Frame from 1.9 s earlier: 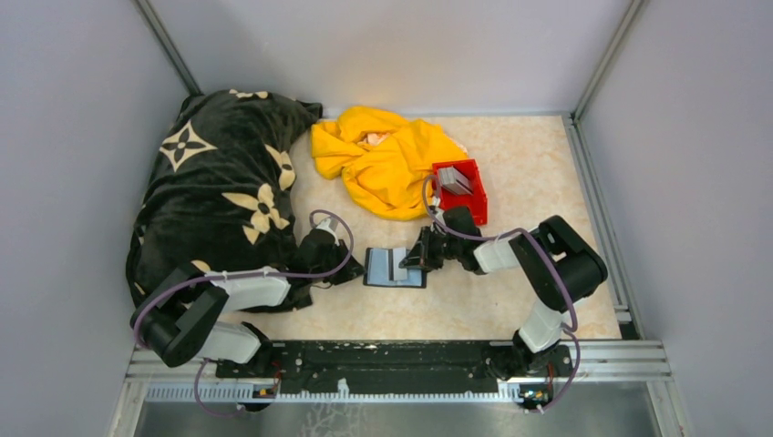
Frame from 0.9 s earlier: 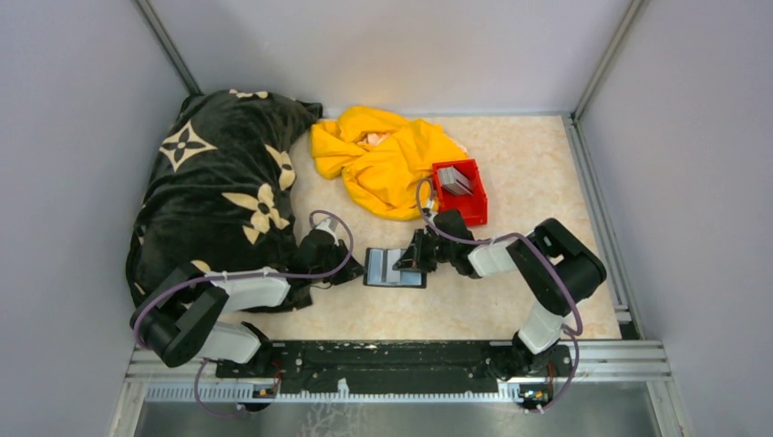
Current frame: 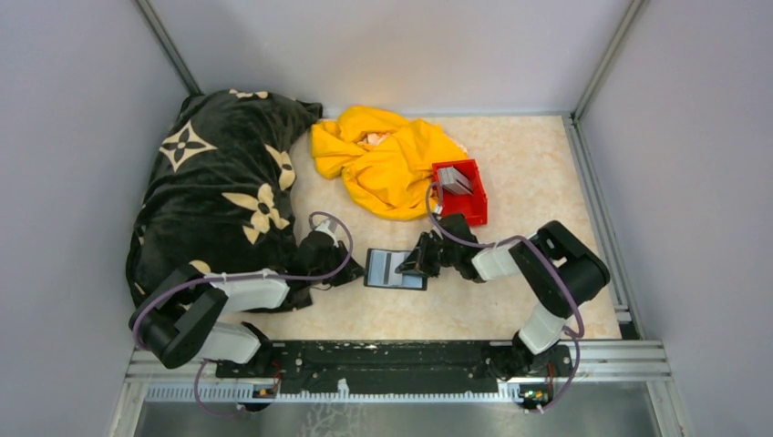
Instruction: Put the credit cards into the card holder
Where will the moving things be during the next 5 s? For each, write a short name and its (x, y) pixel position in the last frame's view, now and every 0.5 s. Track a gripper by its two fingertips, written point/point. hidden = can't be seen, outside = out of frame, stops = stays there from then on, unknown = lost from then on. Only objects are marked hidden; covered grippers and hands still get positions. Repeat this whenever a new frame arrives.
robot's right gripper: (397, 271)/(397, 271) (397, 271)/(397, 271) (392, 269)/(395, 271) (388, 269)/(395, 271) (382, 270)/(394, 271) (376, 270)/(394, 271) (377, 270)/(395, 270) (365, 271)/(396, 269) (377, 272)/(395, 270) (373, 271)/(398, 268) (380, 264)/(407, 260)

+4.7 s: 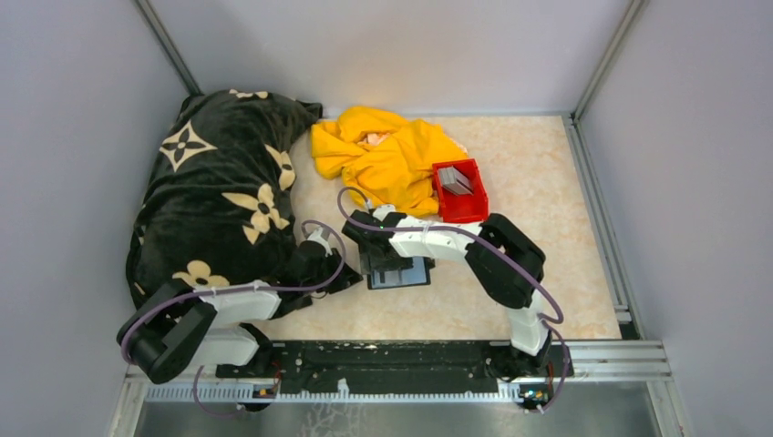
silver printed credit card: (458, 180) (458, 180) hidden hidden (459, 182) (459, 182) (458, 182) (457, 181) (458, 178) (452, 199) (430, 250)
robot's left gripper: (362, 277)/(362, 277) (355, 276)/(355, 276) (360, 254)/(364, 253) (364, 247)/(368, 246) (363, 248)/(367, 247) (364, 248)/(368, 247) (365, 249)/(369, 248) (365, 249)/(370, 248) (369, 242)/(375, 241) (384, 225)/(395, 227) (400, 221)/(407, 232)
robot's right gripper: (374, 270)/(401, 266) (381, 247)/(409, 243) (431, 186)/(458, 188) (442, 180)/(466, 183) (446, 177)/(467, 180) (447, 175)/(459, 178) (445, 176)/(454, 178) (449, 175)/(452, 175) (462, 174)/(462, 174) (459, 191)/(459, 191) (437, 245)/(437, 245)

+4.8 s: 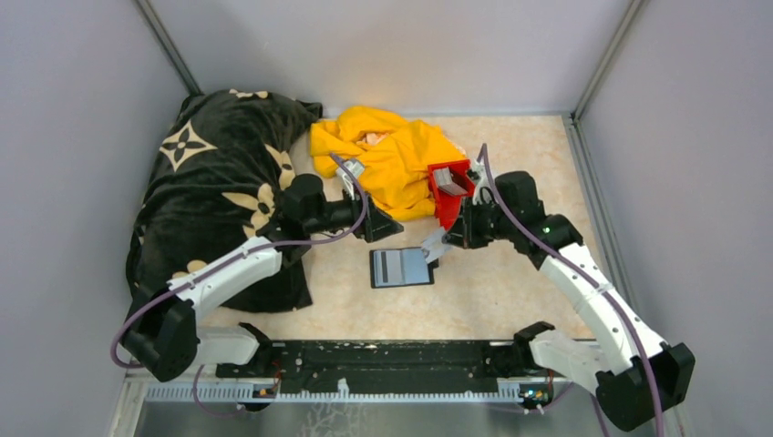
silver printed credit card: (435, 245) (419, 261) (414, 259) (409, 257) (402, 246) (385, 259) (386, 261) (387, 264) stops
robot's left gripper: (392, 218)/(402, 227) (405, 242)/(407, 252) (406, 254)/(405, 258) (405, 255)/(405, 255) (397, 247)/(397, 247) (389, 258)/(389, 258) (395, 262)/(395, 262) stops
robot's right gripper: (443, 238)/(443, 238) (428, 252)/(428, 252) (419, 248)/(419, 248) (418, 248)/(418, 248) (422, 239)/(431, 239) (431, 251)/(431, 251) (426, 259)/(426, 259) (425, 268)/(425, 268) stops

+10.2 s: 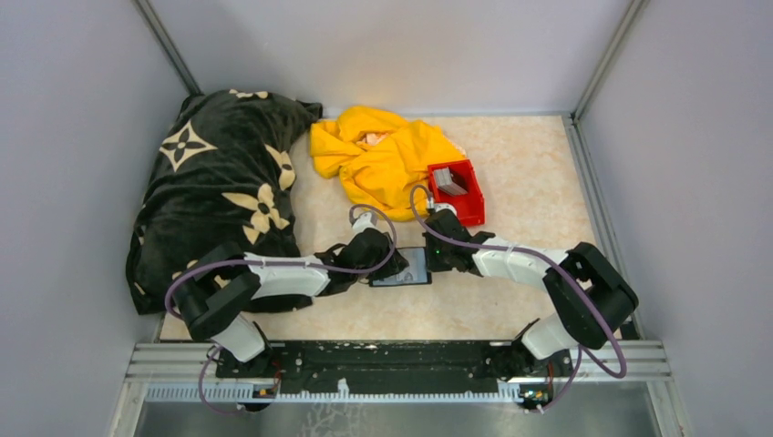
robot's left gripper: (395, 265)/(406, 262) (401, 266)/(412, 263) (405, 265)/(415, 263) (405, 265)/(416, 263) (401, 262)/(415, 260) (378, 257)/(395, 253) (353, 274)/(374, 268) (357, 268)/(376, 262) (365, 265)/(382, 259) stops
robot's right gripper: (427, 264)/(427, 264) (427, 264)/(427, 264) (427, 264)/(427, 264) (427, 264)/(427, 264) (425, 261)/(433, 260) (426, 253)/(439, 252) (429, 260)/(444, 259) (423, 266)/(438, 266) stops

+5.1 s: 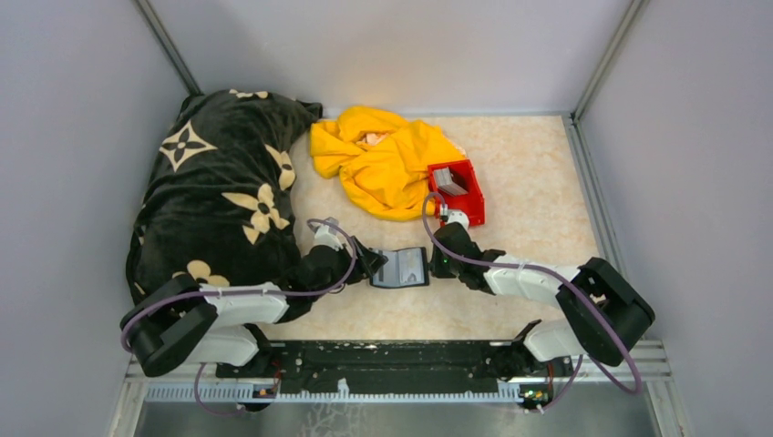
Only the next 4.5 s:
robot's left gripper: (372, 263)/(387, 258) (380, 260)/(394, 256) (390, 259)/(403, 255) (401, 258)/(412, 254) (412, 265)/(422, 261) stops

